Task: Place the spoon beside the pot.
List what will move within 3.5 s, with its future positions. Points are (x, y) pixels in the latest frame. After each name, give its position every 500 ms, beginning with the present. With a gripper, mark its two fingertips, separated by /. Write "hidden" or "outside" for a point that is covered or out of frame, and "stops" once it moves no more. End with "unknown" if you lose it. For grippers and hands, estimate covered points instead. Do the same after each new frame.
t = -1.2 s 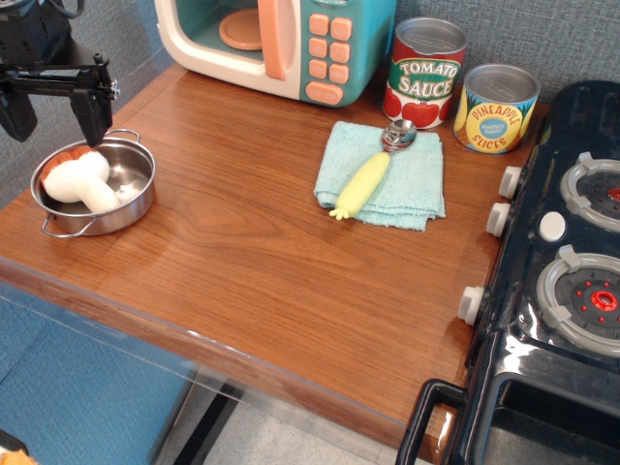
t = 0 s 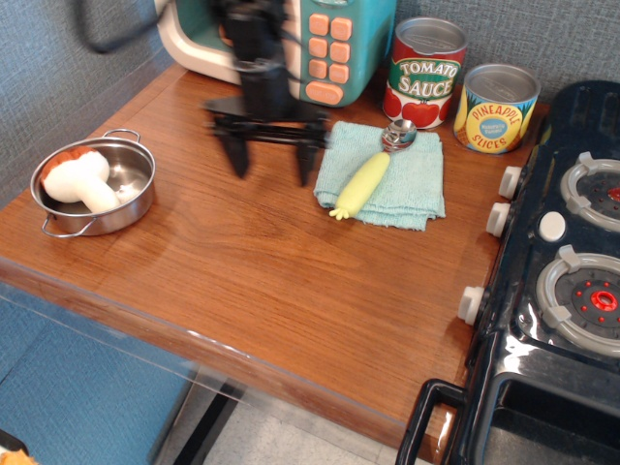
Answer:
spoon with yellow-green handle: (373, 171) (375, 172) (376, 172) (376, 172) (372, 175) (355, 178) (284, 177) (213, 176)
black robot gripper: (241, 177)/(304, 185) (284, 168)/(348, 181) (317, 170)/(380, 186) (334, 186)/(390, 201) (341, 188)/(380, 199) (329, 191)/(357, 199) (255, 190)/(281, 199) (181, 189)/(206, 199)

